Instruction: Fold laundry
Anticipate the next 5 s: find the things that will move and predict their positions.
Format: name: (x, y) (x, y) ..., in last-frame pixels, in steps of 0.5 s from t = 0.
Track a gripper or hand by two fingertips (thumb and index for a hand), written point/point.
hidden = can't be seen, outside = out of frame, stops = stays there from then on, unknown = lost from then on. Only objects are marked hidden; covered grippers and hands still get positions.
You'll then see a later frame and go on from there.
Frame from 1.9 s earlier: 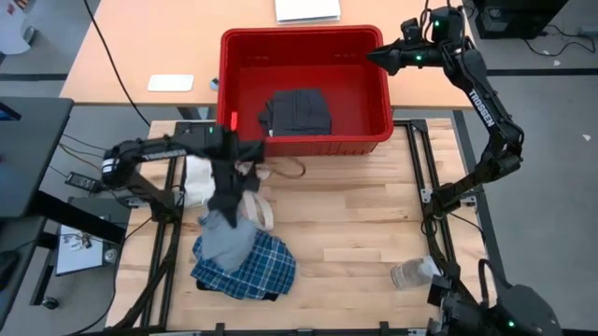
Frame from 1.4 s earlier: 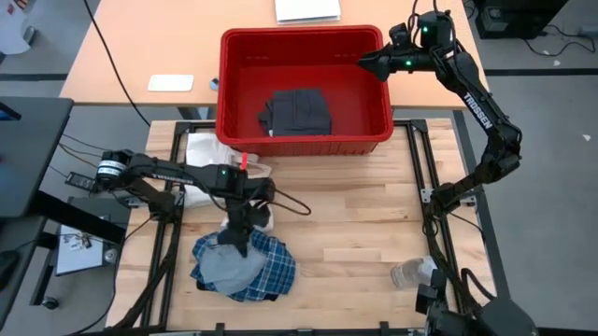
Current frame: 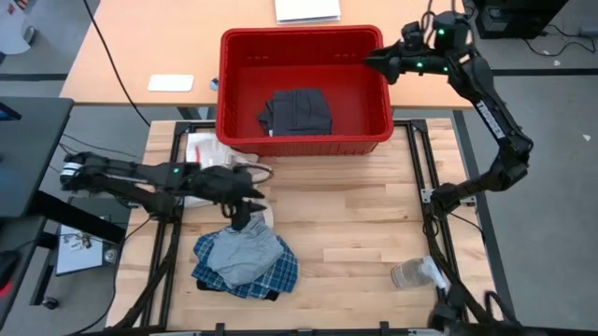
robot's left gripper: (264, 197)/(265, 207) (257, 166)/(261, 177) (234, 154)/(241, 162) (235, 157)/(241, 165) (239, 205)/(238, 215) (269, 240)/(268, 249) (270, 251)/(268, 259) (274, 246)/(273, 255) (276, 254)/(275, 262) (279, 244)/(278, 254) (275, 266)/(274, 274)
robot's right gripper: (362, 61)/(368, 53) (352, 71)/(354, 59) (298, 141)/(295, 124) (263, 202)/(258, 185) (274, 181)/(271, 166) (305, 134)/(304, 117) (313, 131)/(311, 115) stops

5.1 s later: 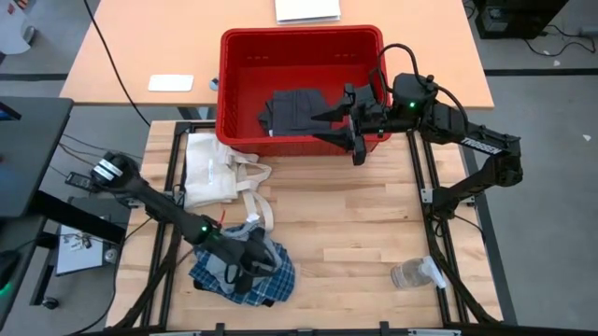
hand on the right: outside outside outside outside outside outside outside (334, 318)/(361, 313) (342, 317)/(370, 309) (338, 317)/(369, 308) (337, 311)/(368, 302)
robot's left gripper: (276, 267)/(275, 275) (286, 238)/(284, 248) (293, 203)/(295, 211) (297, 168)/(299, 173) (290, 127)/(293, 131) (285, 111)/(288, 112) (280, 106)/(284, 106) (276, 106)/(280, 107) (263, 109)/(267, 110) (278, 106)/(282, 107) (286, 113)/(289, 114)
robot's right gripper: (313, 134)/(311, 118) (312, 131)/(311, 115) (312, 121)/(314, 106) (318, 119)/(320, 105) (318, 98)/(322, 87) (314, 87)/(319, 79) (313, 95)/(321, 88) (310, 108)/(325, 103) (318, 112)/(334, 108) (314, 113)/(329, 110) (308, 89)/(321, 85)

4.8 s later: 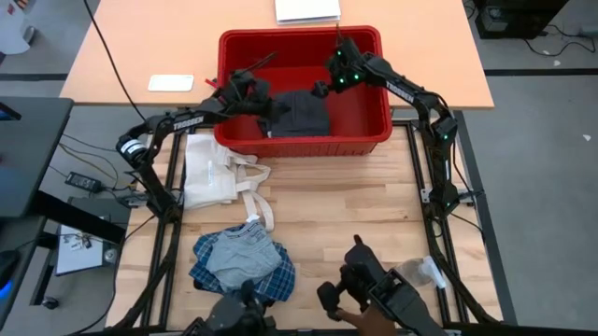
hand on the left: outside (263, 327)/(237, 319) (260, 322)/(234, 315) (255, 314)/(228, 307) (254, 317)/(230, 309) (253, 319)/(232, 310) (251, 315)/(227, 307) (252, 319)/(229, 309) (253, 314)/(230, 306) (261, 318)/(236, 310) (262, 323)/(240, 316)
robot's left gripper: (286, 106)/(290, 108) (282, 112)/(286, 112) (282, 95)/(290, 96) (262, 105)/(271, 106) (259, 106)/(273, 108) (263, 104)/(274, 112) (260, 109)/(272, 115) (265, 114)/(274, 119) (267, 105)/(275, 109) (279, 99)/(286, 105) (275, 102)/(283, 108)
robot's right gripper: (311, 95)/(325, 90) (311, 99)/(324, 96) (316, 102)/(330, 100) (313, 103)/(326, 100) (311, 105)/(324, 102) (309, 106)/(321, 103) (308, 107)/(321, 103) (307, 105)/(319, 102) (303, 86)/(316, 78) (310, 102)/(325, 97) (316, 114)/(331, 112)

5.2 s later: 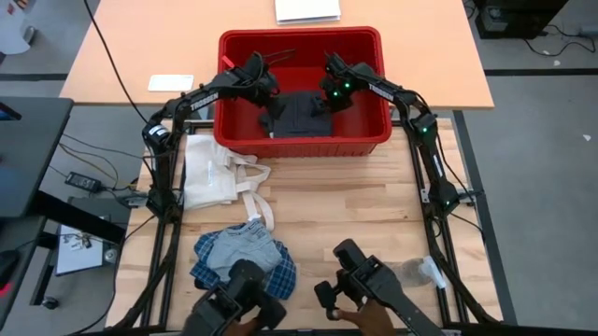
dark gray folded pants: (297, 115) (296, 116) (282, 116) (286, 109) (286, 102) (280, 94) (284, 113) (304, 166) (301, 202) (288, 227) (271, 240)
hand on the left: (259, 322)/(237, 315) (250, 319)/(228, 312) (250, 320)/(227, 313) (225, 302)/(202, 293) (201, 289)/(179, 279) (182, 282)/(158, 273) (172, 289)/(147, 279) outside outside outside outside
hand on the right: (335, 314)/(365, 300) (328, 324)/(355, 311) (311, 326)/(336, 319) (323, 319)/(346, 310) (330, 315)/(352, 304) outside outside outside outside outside outside
robot's left gripper: (273, 103)/(280, 109) (265, 103)/(274, 109) (267, 105)/(275, 110) (265, 50)/(271, 56) (245, 28)/(251, 33) (237, 20)/(242, 26) (228, 7)/(234, 12) (221, 4)/(227, 12) (232, 47)/(236, 58) (219, 99)/(223, 109) (204, 122)/(207, 131)
robot's right gripper: (311, 116)/(326, 114) (304, 125)/(318, 123) (292, 126)/(301, 122) (296, 118)/(297, 118) (294, 87)/(295, 87) (291, 77)/(291, 78) (298, 95)/(298, 95) (327, 149)/(326, 149) (328, 203)/(326, 202) (304, 212)/(303, 211) (257, 235)/(256, 235)

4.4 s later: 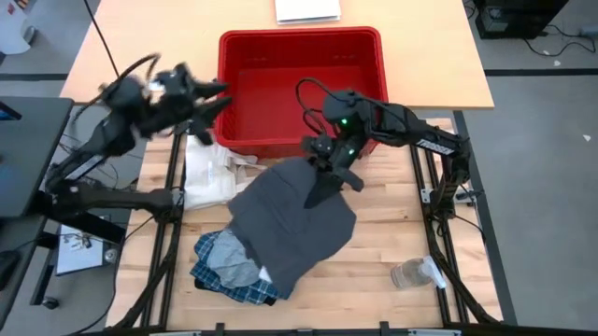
dark gray folded pants: (292, 224) (275, 238) (257, 251) (244, 262) (247, 261) stops
robot's left gripper: (229, 87)/(233, 97) (205, 122)/(209, 131) (198, 120)/(201, 128) (197, 125)/(198, 134) (201, 136)/(202, 145) (204, 155)/(201, 165) (246, 182)/(244, 192) (267, 230)/(263, 240) (271, 279)/(264, 289) (280, 295)/(275, 304) (277, 277)/(274, 287)
robot's right gripper: (309, 210)/(307, 209) (266, 228)/(265, 228) (234, 249)/(233, 249) (256, 239)/(258, 238) (261, 237)/(268, 233) (267, 227)/(276, 222) (281, 171)/(290, 161) (315, 123)/(327, 113) (316, 133)/(329, 124) (311, 144)/(323, 134) (310, 160)/(319, 147)

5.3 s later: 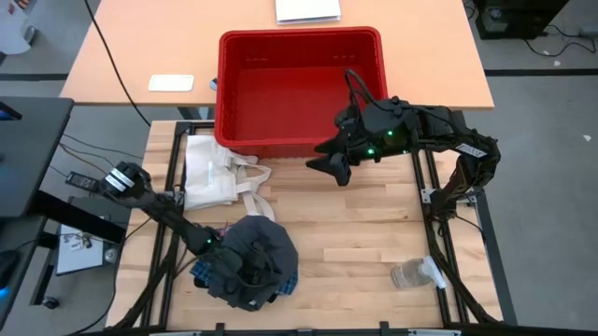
dark gray folded pants: (249, 263) (248, 261) (247, 259) (247, 259) (247, 259) (247, 259) (246, 260) (243, 262) (239, 265) (236, 267) (235, 261)
blue plaid garment: (244, 264) (242, 264) (240, 263) (240, 263) (240, 263) (240, 263) (239, 264) (236, 264) (233, 266) (231, 267) (229, 262)
black garment: (239, 273) (238, 273) (236, 273) (236, 273) (236, 273) (236, 273) (235, 273) (233, 274) (229, 276) (227, 277) (225, 272)
robot's left gripper: (281, 273)/(279, 283) (275, 255)/(275, 264) (271, 226)/(274, 236) (264, 228)/(265, 239) (235, 243)/(233, 254) (209, 270)/(201, 283) (227, 290)/(214, 311) (242, 286)/(232, 304) (233, 277)/(224, 295) (224, 290)/(212, 308) (224, 291)/(212, 306)
robot's right gripper: (306, 165)/(314, 150) (306, 179)/(310, 162) (310, 187)/(314, 167) (301, 198)/(307, 178) (280, 207)/(287, 191) (271, 182)/(284, 176) (263, 232)/(276, 223) (258, 246)/(272, 240) (256, 246)/(270, 240) (255, 246)/(268, 240) (252, 239)/(266, 235)

